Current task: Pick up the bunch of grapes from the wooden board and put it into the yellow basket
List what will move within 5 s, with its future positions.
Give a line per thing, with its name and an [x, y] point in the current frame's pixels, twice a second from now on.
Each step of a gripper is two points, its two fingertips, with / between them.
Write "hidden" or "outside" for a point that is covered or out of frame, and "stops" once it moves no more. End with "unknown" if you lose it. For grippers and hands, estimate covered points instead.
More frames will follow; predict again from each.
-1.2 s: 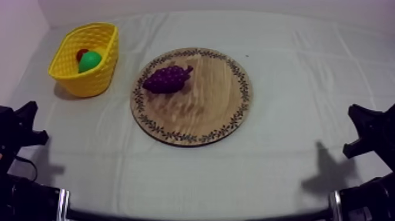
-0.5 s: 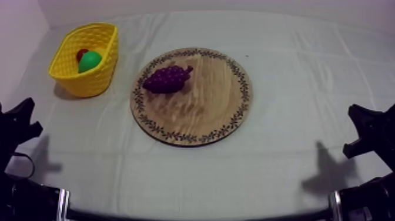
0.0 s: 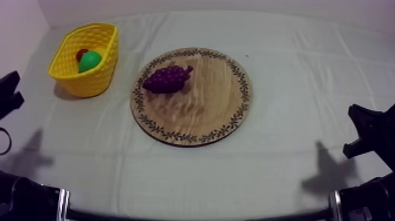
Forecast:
robot's left gripper: [20, 78]/[20, 78] [14, 36]/[14, 36] outside outside outside [157, 29]/[157, 29] [133, 33]/[153, 55] [137, 49]/[155, 79] [151, 64]/[166, 93] [159, 71]/[172, 97] [165, 72]/[174, 91]

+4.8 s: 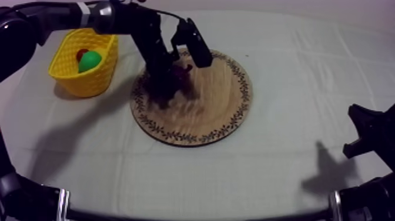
purple bunch of grapes: [167, 80] [162, 69] [131, 48] [110, 34] [90, 20] [93, 36] [94, 52] [86, 67] [82, 75] stops
green toy fruit: [90, 63] [90, 63] [90, 63] [90, 63] [90, 63] [87, 65] [85, 67] [81, 66] stops
robot's left gripper: [164, 73]/[174, 94] [160, 65]/[169, 83] [127, 46]/[141, 63] outside/[119, 4] [85, 22]/[106, 24] [82, 40]/[103, 41] [76, 38]/[106, 39] [70, 18]/[84, 17] [46, 12]/[46, 12] [29, 73]/[29, 73] [35, 105]/[35, 105]

